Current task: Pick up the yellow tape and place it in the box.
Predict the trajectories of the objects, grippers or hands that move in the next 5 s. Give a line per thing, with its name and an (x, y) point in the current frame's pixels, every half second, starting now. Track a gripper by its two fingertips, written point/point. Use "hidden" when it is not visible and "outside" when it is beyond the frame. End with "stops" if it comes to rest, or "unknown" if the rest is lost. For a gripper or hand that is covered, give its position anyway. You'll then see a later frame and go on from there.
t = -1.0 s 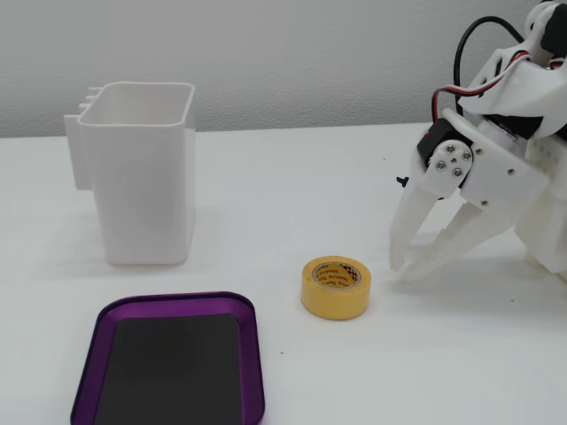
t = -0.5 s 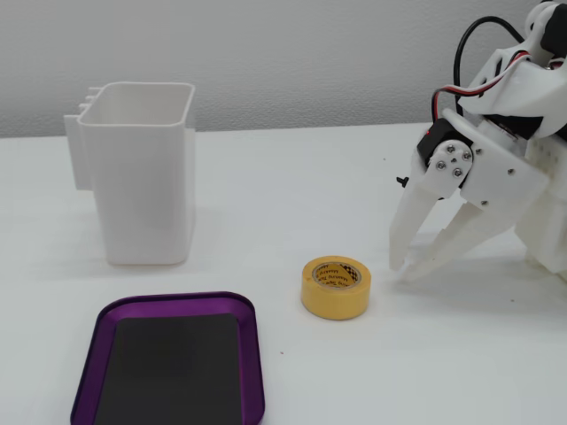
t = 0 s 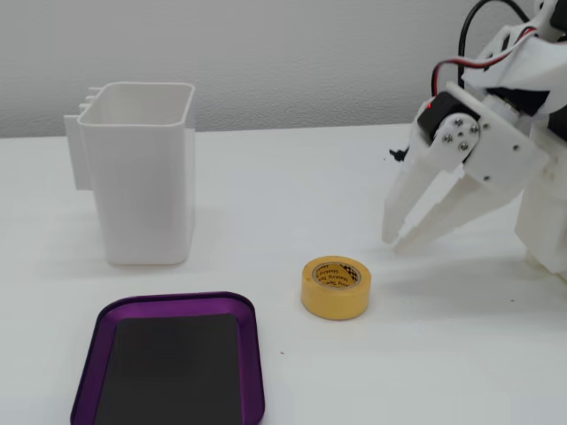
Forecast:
yellow tape roll: (336, 288) (336, 288) (336, 288) (336, 288) (348, 295) (358, 272) (256, 207) (212, 288) (167, 370) (159, 386) (159, 386)
white robot gripper: (388, 241)/(398, 251) (364, 214)/(394, 224) (360, 232)/(401, 232) (352, 269)/(393, 264) (359, 293)/(398, 292) (371, 271)/(392, 273) (279, 190)/(303, 209) (264, 182)/(300, 196) (249, 173)/(298, 182) (353, 155)/(398, 175) (376, 248)/(416, 267)

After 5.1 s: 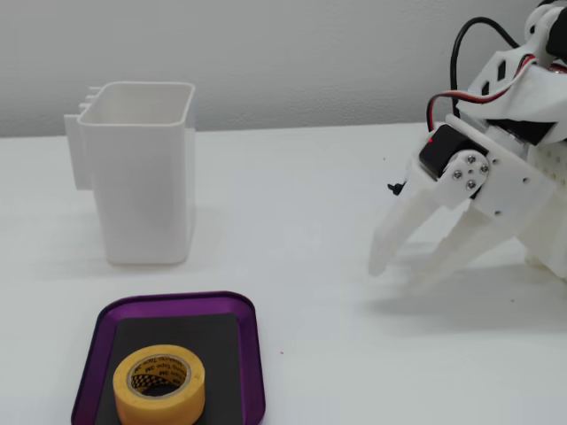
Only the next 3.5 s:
white robot gripper: (375, 273)/(414, 290) (382, 276)/(412, 291) (390, 280)/(410, 291) (398, 283)/(408, 291) stops

